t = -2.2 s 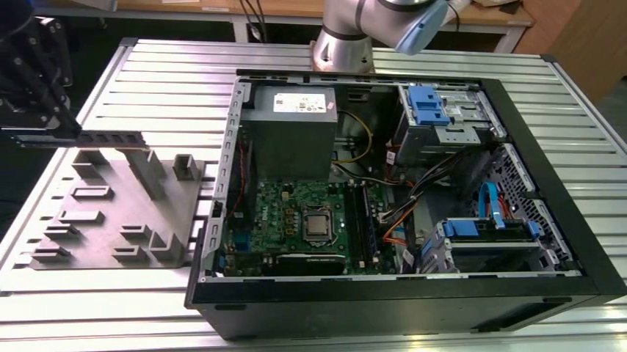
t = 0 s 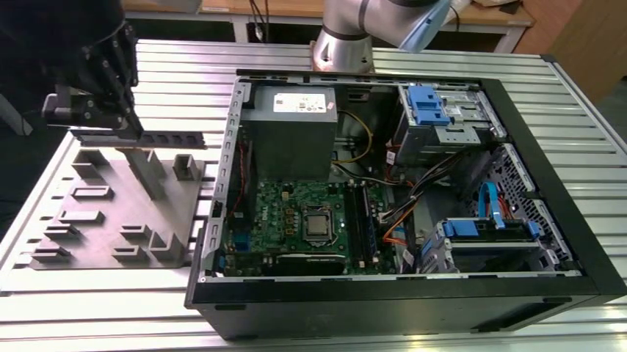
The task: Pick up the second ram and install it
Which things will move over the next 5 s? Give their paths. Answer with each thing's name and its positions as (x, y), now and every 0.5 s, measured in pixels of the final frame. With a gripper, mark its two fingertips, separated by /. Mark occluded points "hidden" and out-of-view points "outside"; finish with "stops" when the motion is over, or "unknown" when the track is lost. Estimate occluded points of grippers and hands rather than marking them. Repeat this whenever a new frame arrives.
RAM stick: (139, 139) (154, 139) (169, 139) (184, 140) (198, 140) (213, 140) (229, 140) (247, 140) (264, 140) (282, 140) (299, 141)
gripper: (136, 152)/(136, 152) (150, 152)/(150, 152) (165, 151)/(165, 151) (180, 151)/(180, 151) (194, 151)/(194, 151) (210, 150)/(210, 150) (226, 150)/(226, 150) (244, 150)/(244, 150) (262, 150)/(262, 150) (281, 150)/(281, 150) (298, 149)/(298, 149)

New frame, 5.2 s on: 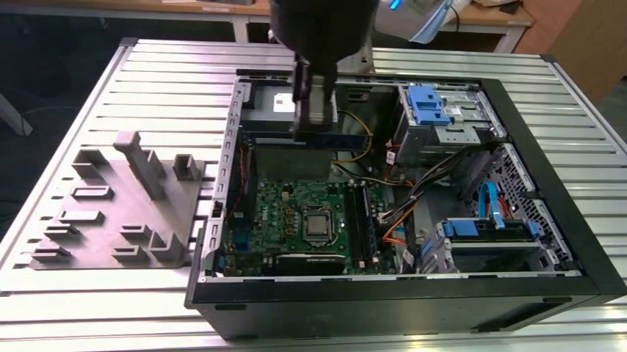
RAM stick: (306, 141) (329, 141) (348, 142) (351, 142) (352, 144) (352, 147) (352, 150) (351, 152) (349, 155) (348, 160) (347, 164)
gripper: (306, 149)/(306, 149) (327, 149)/(327, 149) (345, 149)/(345, 149) (350, 149)/(350, 149) (350, 148)/(350, 148) (351, 152)/(351, 152) (350, 157)/(350, 157) (349, 161)/(349, 161) (348, 161)/(348, 161) (347, 166)/(347, 166) (346, 171)/(346, 171)

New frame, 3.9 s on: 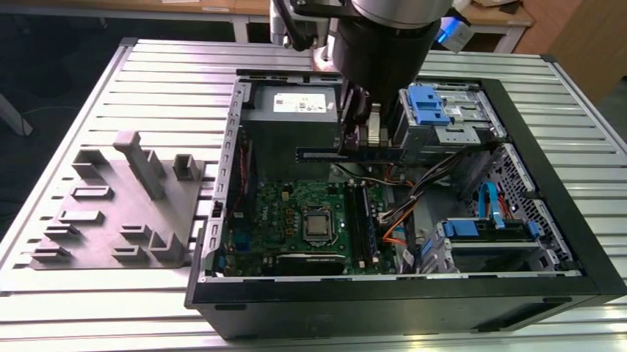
RAM stick: (350, 154) (348, 159) (347, 163) (346, 167) (345, 169) (344, 172) (342, 177) stops
gripper: (348, 161)/(348, 161) (347, 165)/(347, 165) (346, 170)/(346, 170) (345, 174)/(345, 174) (344, 174)/(344, 174) (343, 178)/(343, 178) (342, 182)/(342, 182) stops

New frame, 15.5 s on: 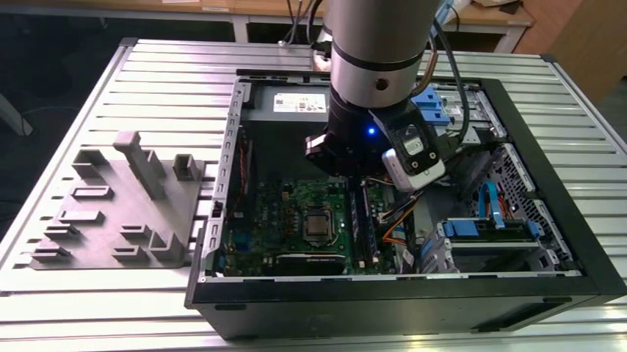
RAM stick: (353, 186) (353, 187) (353, 189) (353, 191) (356, 191) (360, 192) (363, 192) (366, 193) (366, 196) stops
gripper: (356, 194)/(356, 194) (356, 195)/(356, 195) (355, 197)/(355, 197) (355, 198)/(355, 198) (358, 198)/(358, 198) (362, 199)/(362, 199) (366, 199)/(366, 199) (369, 199)/(369, 199) (368, 202)/(368, 202) stops

